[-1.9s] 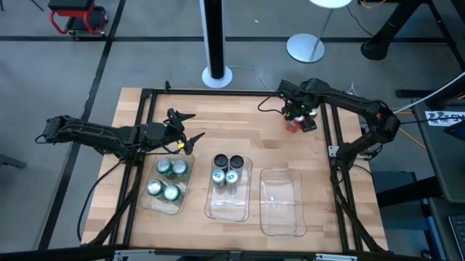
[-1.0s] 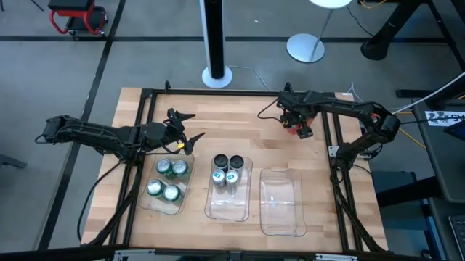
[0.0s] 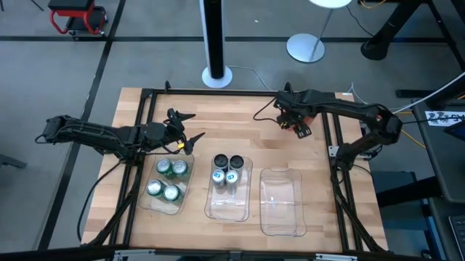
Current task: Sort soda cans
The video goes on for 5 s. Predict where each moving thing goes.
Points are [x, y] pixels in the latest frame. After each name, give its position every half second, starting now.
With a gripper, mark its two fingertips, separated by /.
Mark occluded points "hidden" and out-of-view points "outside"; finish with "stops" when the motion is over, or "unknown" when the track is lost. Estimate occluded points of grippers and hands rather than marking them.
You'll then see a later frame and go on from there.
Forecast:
red soda can: [292, 123] hidden [286, 170] hidden hidden hidden hidden [286, 183] stops
robot's right gripper: [295, 127]/[289, 115] [290, 142]/[281, 129] [293, 176]/[284, 162] [291, 189]/[280, 177] [292, 189]/[281, 178] [292, 189]/[279, 175] [290, 176]/[277, 163] [282, 145]/[272, 130] [298, 113]/[290, 98] [299, 106]/[294, 91] [298, 107]/[294, 91]

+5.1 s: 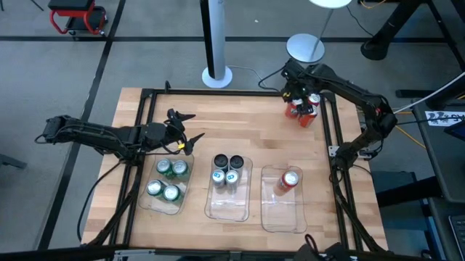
red soda can: [294, 107] [294, 107] [294, 107] [293, 108] [290, 109] [277, 123] [269, 152] [266, 178] hidden hidden hidden
robot's right gripper: [298, 106]/[294, 90] [299, 108]/[297, 93] [295, 109]/[293, 95] [293, 114]/[290, 102] [293, 114]/[288, 103] [278, 124]/[272, 111] [276, 160]/[267, 147] [275, 185]/[264, 174] [278, 186]/[266, 176] [275, 187]/[263, 178] [275, 188]/[260, 178]

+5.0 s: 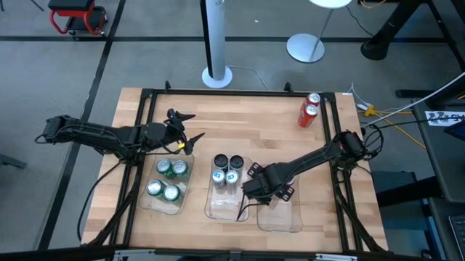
robot's right gripper: [275, 188]/[260, 178] [276, 184]/[260, 172] [281, 150]/[268, 136] [298, 124]/[290, 109] [308, 118]/[304, 101] [306, 117]/[305, 101] [313, 120]/[312, 104] [311, 119]/[310, 104] [309, 123]/[308, 108] stops

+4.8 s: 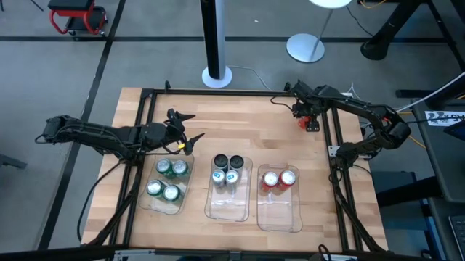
red soda can: [307, 118] [305, 117] [300, 116] [293, 124] [286, 144] [279, 163] [275, 173] hidden hidden hidden hidden
robot's right gripper: [308, 124]/[307, 109] [308, 123]/[307, 110] [306, 119]/[305, 105] [295, 122]/[292, 107] [288, 143]/[282, 128] [284, 168]/[276, 153] [283, 187]/[274, 171] [291, 203]/[280, 190] [288, 203]/[276, 190] [291, 203]/[278, 189] [292, 199]/[278, 185]

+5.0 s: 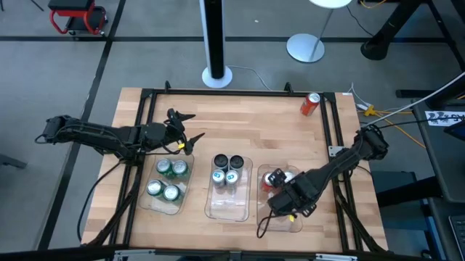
red soda can: [310, 104] [310, 104] [310, 104] [310, 104] [310, 104] [310, 104] [310, 104] [310, 104] [310, 104] [308, 106] [300, 109]
robot's right gripper: [292, 201]/[278, 186] [286, 160]/[272, 146] [302, 121]/[293, 106] [309, 110]/[304, 94] [310, 104]/[308, 87] [314, 106]/[312, 91] [313, 105]/[312, 89] [311, 108]/[310, 94] [311, 110]/[310, 98] [312, 111]/[310, 100] [306, 111]/[302, 100]

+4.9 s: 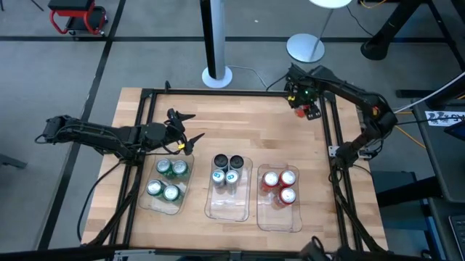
red soda can: [303, 107] [287, 117] [273, 137] [266, 171] [264, 191] hidden hidden hidden hidden [267, 197] [267, 197]
robot's left gripper: [196, 116]/[205, 133] [196, 116]/[205, 133] [196, 116]/[205, 133] [196, 115]/[205, 133] [196, 115]/[205, 133] [196, 115]/[205, 133] [196, 115]/[205, 133] [196, 115]/[205, 133] [196, 115]/[205, 133] [196, 116]/[205, 133] [202, 126]/[206, 145]
robot's right gripper: [307, 112]/[303, 100] [294, 114]/[288, 101] [281, 140]/[273, 126] [273, 177]/[263, 164] [272, 197]/[260, 186] [279, 198]/[266, 188] [275, 200]/[262, 190] [273, 202]/[257, 190] [275, 204]/[260, 193] [272, 186]/[257, 175] [269, 157]/[256, 147]

